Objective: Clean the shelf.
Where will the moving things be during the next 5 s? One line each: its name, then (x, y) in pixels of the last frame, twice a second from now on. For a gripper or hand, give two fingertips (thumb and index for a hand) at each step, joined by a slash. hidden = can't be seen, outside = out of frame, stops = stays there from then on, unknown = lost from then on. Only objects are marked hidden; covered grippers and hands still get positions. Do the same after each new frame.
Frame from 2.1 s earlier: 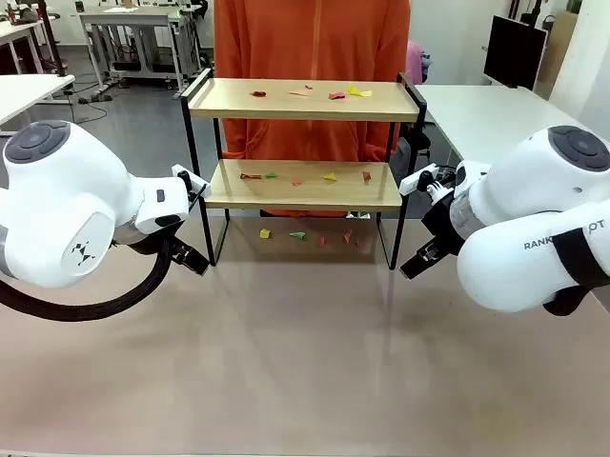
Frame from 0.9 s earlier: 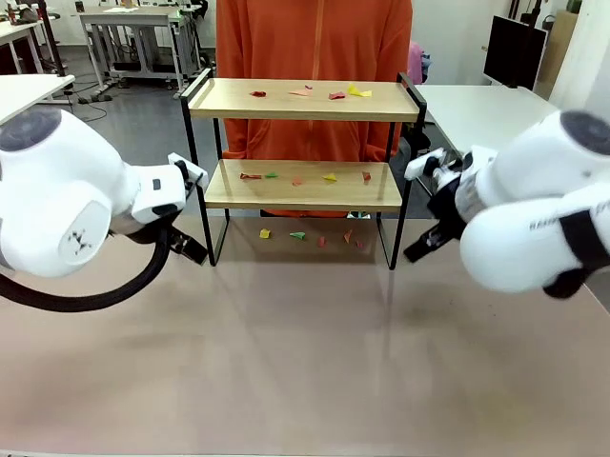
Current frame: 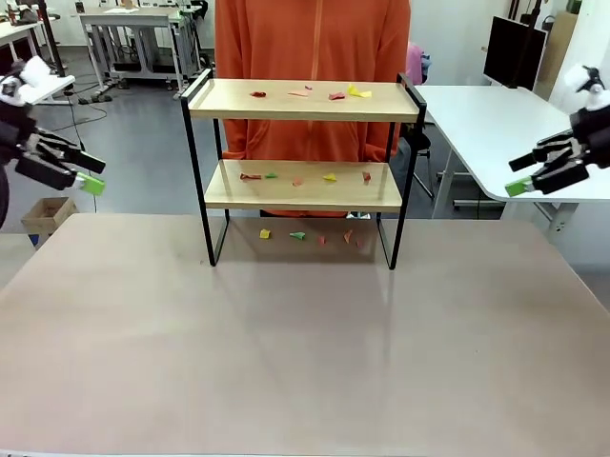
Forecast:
robot's left gripper: (107, 190)/(107, 169) (99, 199)/(106, 176) (96, 194)/(101, 171) (84, 176)/(95, 157) (85, 189)/(99, 164) (95, 185)/(108, 160) stops
robot's right gripper: (508, 169)/(502, 189) (504, 185)/(506, 205) (512, 177)/(513, 197) (515, 171)/(522, 186) (513, 170)/(522, 185) (512, 166)/(521, 181) stops

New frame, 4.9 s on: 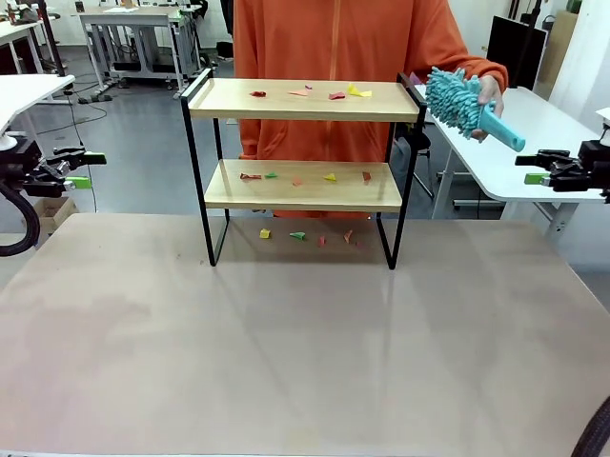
turquoise microfiber duster: (471, 108) (467, 106) (464, 103) stops
hand on the right: (480, 103)/(475, 135) (477, 100)/(470, 133) (473, 97)/(466, 130) (471, 94)/(463, 128) (471, 95)/(463, 128) (470, 96)/(462, 129) (469, 97)/(461, 130) (469, 98)/(461, 130) (471, 97)/(462, 129) stops
robot's right gripper: (515, 163)/(525, 178) (542, 141)/(553, 153) (596, 74)/(591, 81) (577, 64)/(557, 66) (594, 63)/(574, 66) (575, 65)/(542, 66) (532, 97)/(493, 95) (506, 126)/(468, 126) (505, 130)/(464, 132) (505, 133)/(463, 135) (510, 132)/(467, 135)

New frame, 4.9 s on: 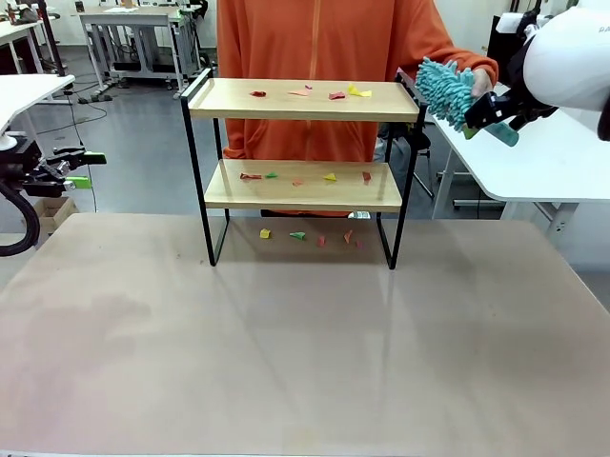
turquoise microfiber duster: (463, 101) (464, 101) (464, 101) (465, 100) (469, 108) (471, 111) (471, 111) (490, 117) (537, 158) (525, 227) (475, 288)
hand on the right: (475, 95)/(465, 128) (475, 95)/(466, 128) (475, 95)/(466, 128) (468, 99)/(464, 132) (441, 134)/(444, 154) (392, 173)/(397, 183) outside outside outside outside outside
robot's right gripper: (509, 133)/(466, 136) (501, 130)/(479, 132) (502, 132)/(478, 134) (499, 133)/(492, 134) (501, 138)/(495, 138) (501, 139)/(495, 139) (501, 139)/(495, 139) (516, 140)/(509, 140) (608, 166)/(603, 169) outside (575, 246)/(580, 253)

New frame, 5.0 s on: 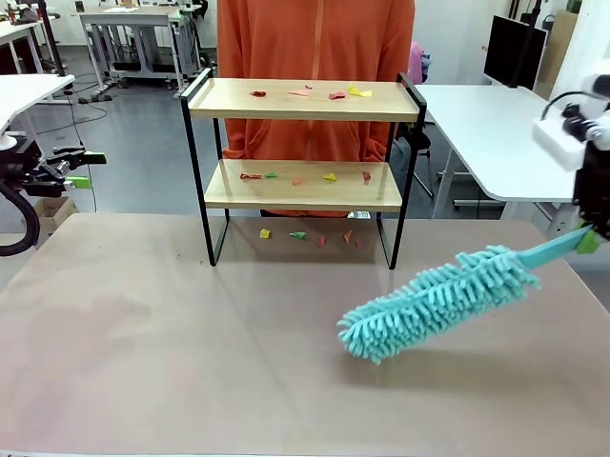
turquoise microfiber duster: (475, 288) (457, 302) (458, 300) (458, 300) (458, 300) (436, 276) (376, 178) (355, 152) (328, 160) (282, 171) (262, 170)
hand on the left: outside outside (285, 128)/(279, 132) (292, 152)/(285, 167) (292, 152)/(285, 167) (291, 152)/(285, 167) outside outside outside outside outside
robot's right gripper: (575, 246)/(580, 253) (554, 259)/(559, 265) (556, 256)/(561, 263) (556, 256)/(561, 263) (556, 256)/(561, 263) (546, 254)/(550, 260) (445, 188)/(441, 193) (406, 179)/(399, 182) (406, 180)/(400, 183) (326, 208)/(318, 210) (285, 196)/(277, 197)

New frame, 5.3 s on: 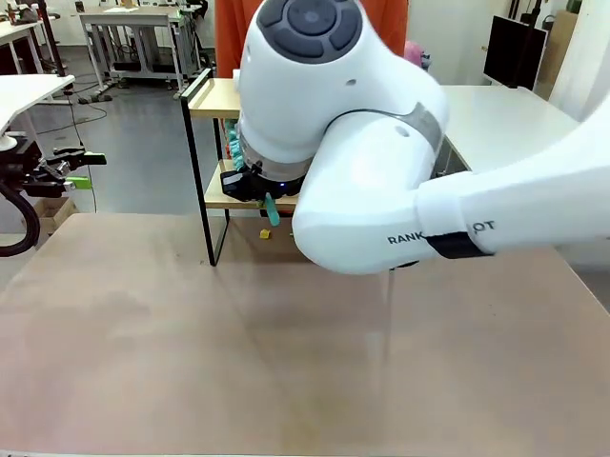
turquoise microfiber duster: (250, 169) (242, 164) (238, 177) (236, 184) (244, 183) (278, 180) (337, 178) (380, 181) (390, 181) (382, 185) (370, 229)
red paper scrap: hidden hidden hidden (366, 177) (366, 177) hidden hidden hidden hidden (368, 254) hidden
robot's right gripper: (269, 200)/(261, 200) (253, 193)/(245, 192) (239, 208)/(232, 207) (234, 219)/(227, 218) (237, 218)/(231, 217) (273, 218)/(266, 216) (338, 220)/(331, 218) (399, 228)/(391, 227) (413, 226)/(405, 226) (402, 203)/(394, 203) (381, 204)/(374, 204)

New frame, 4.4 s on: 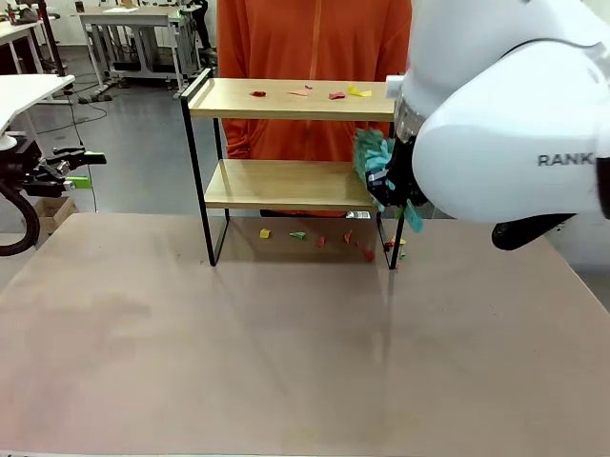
turquoise microfiber duster: (385, 176) (372, 220) (359, 264) (465, 330) (502, 346) (508, 350) (508, 350) (508, 350) (508, 350) (482, 314) (394, 192)
hand on the right: outside outside outside outside outside outside (326, 51)/(324, 67) (327, 65)/(324, 80) (328, 69)/(324, 84) (327, 68)/(324, 84) (340, 100)/(341, 114)
robot's right gripper: (405, 214)/(397, 214) (386, 194)/(378, 194) (438, 268)/(434, 271) (596, 312)/(597, 317) outside outside outside outside outside outside (511, 200)/(508, 201)

